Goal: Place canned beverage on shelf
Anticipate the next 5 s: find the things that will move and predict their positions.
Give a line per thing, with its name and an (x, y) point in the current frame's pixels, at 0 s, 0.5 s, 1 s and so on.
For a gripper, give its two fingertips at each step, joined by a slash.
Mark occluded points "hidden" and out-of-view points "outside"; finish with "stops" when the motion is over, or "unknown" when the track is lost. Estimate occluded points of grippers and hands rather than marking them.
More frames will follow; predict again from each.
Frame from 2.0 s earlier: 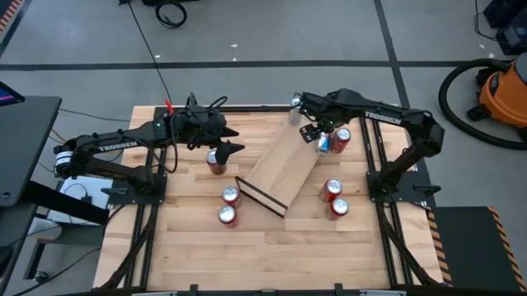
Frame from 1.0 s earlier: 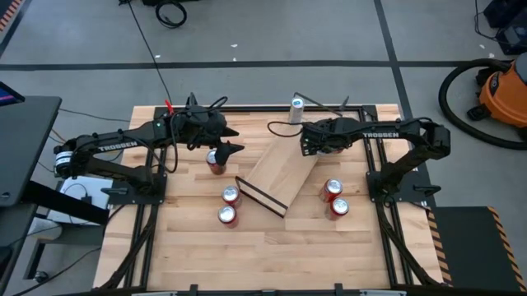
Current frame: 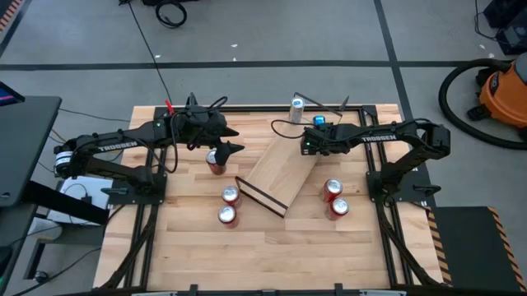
slim blue and silver can: (317, 131) (313, 136) (310, 143) (310, 152) (302, 156) (285, 153) (275, 152) (274, 152) (273, 152) (272, 139) (276, 111)
robot's left gripper: (239, 134)/(244, 147) (239, 134)/(244, 147) (242, 141)/(245, 156) (245, 140)/(247, 156) (255, 146)/(256, 162) (259, 144)/(261, 160) (270, 142)/(270, 159) (271, 146)/(270, 161) (270, 147)/(270, 160) (268, 139)/(269, 151) (275, 106)/(281, 118)
robot's right gripper: (313, 147)/(326, 147) (311, 156)/(323, 154) (308, 156)/(320, 152) (313, 163)/(324, 160) (310, 163)/(319, 161) (293, 157)/(300, 159) (285, 154)/(291, 158) (284, 154)/(289, 158) (282, 149)/(288, 154) (297, 119)/(301, 120) (300, 102)/(305, 94)

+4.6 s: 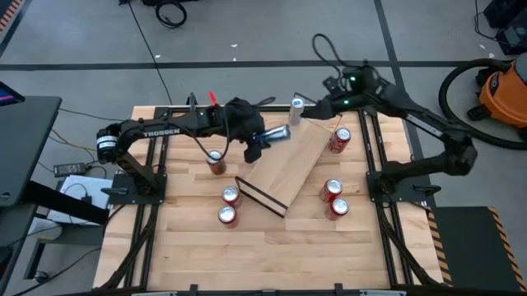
slim blue and silver can: (272, 136) (277, 105) (279, 83) (276, 75) (279, 78) (280, 79) (280, 81) (283, 81) (300, 94) (303, 110) (307, 119)
robot's left gripper: (268, 133)/(270, 145) (275, 100)/(282, 112) (275, 78)/(284, 90) (272, 71)/(282, 83) (275, 76)/(285, 88) (275, 77)/(285, 89) (275, 79)/(286, 92) (270, 79)/(283, 97) (259, 85)/(271, 103) stops
robot's right gripper: (300, 115)/(305, 112) (299, 98)/(304, 88) (294, 83)/(301, 65) (279, 82)/(287, 64) (274, 78)/(282, 60) (275, 74)/(283, 58) (275, 75)/(280, 63) (278, 75)/(284, 64) (291, 93)/(297, 82) (295, 107)/(302, 97) (299, 119)/(306, 110)

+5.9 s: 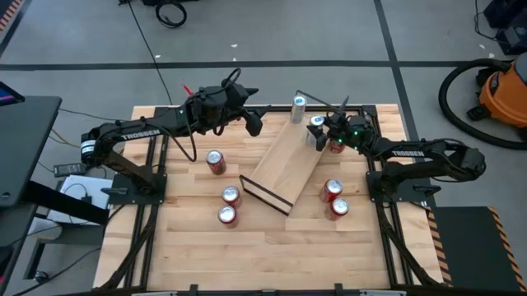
robot's left gripper: (258, 90)/(270, 106) (258, 90)/(270, 106) (258, 90)/(270, 106) (256, 89)/(269, 105) (256, 96)/(266, 112) (255, 98)/(265, 115) stops
robot's right gripper: (307, 124)/(315, 116) (306, 129)/(314, 119) (304, 125)/(312, 114) (305, 122)/(314, 111) (309, 127)/(318, 114) (307, 131)/(317, 116) (309, 134)/(319, 118) (313, 132)/(322, 118) (315, 130)/(324, 116) stops

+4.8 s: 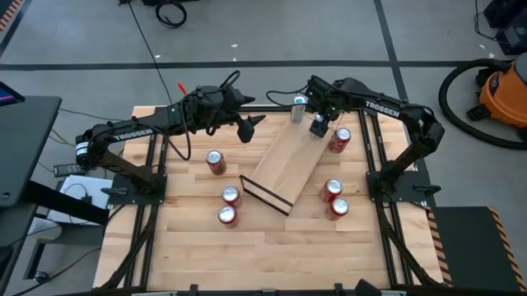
robot's left gripper: (255, 99)/(265, 116) (252, 102)/(262, 118) (267, 106)/(277, 123) (280, 103)/(291, 116) (294, 94)/(306, 107) (296, 93)/(308, 105) (296, 93)/(307, 106) (295, 98)/(306, 110) (295, 98)/(304, 108) (296, 101)/(304, 110) (296, 104)/(303, 113)
robot's right gripper: (318, 128)/(327, 114) (316, 124)/(326, 110) (314, 104)/(326, 89) (322, 105)/(334, 90) (327, 101)/(340, 86) (327, 100)/(340, 85) stops

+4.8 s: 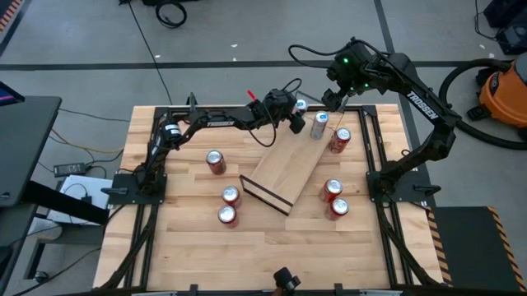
robot's left gripper: (297, 103)/(305, 112) (295, 105)/(302, 114) (295, 109)/(305, 121) (293, 104)/(303, 118) (272, 106)/(281, 121) (255, 107)/(261, 122) (229, 136)/(232, 145) (213, 148)/(223, 160) (211, 148)/(222, 163) (213, 151)/(218, 168) (220, 151)/(215, 166)
robot's right gripper: (324, 97)/(337, 84) (323, 97)/(337, 83) (323, 96)/(337, 83) (324, 96)/(338, 83) (330, 121)/(341, 108) (333, 131)/(347, 120) (326, 123)/(340, 114) (322, 121)/(335, 110) stops

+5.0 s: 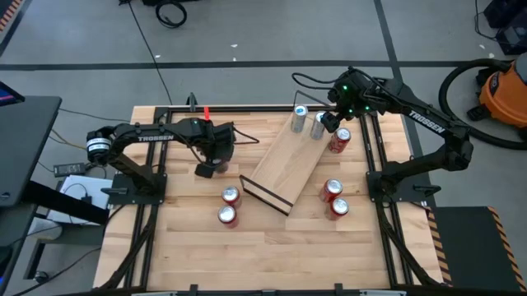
red soda can: (219, 161) (221, 160) (221, 160) (221, 159) (222, 159) (225, 158) (228, 157) stops
robot's left gripper: (220, 151)/(215, 166) (221, 145)/(221, 165) (213, 148)/(231, 156) (210, 153)/(230, 154) (211, 157)/(229, 159) (219, 148)/(225, 161) (225, 146)/(224, 162) (221, 148)/(228, 165) (215, 153)/(233, 159) (220, 151)/(239, 154) (223, 150)/(241, 153)
robot's right gripper: (320, 122)/(333, 112) (319, 121)/(332, 111) (317, 119)/(329, 108) (315, 120)/(326, 109) stops

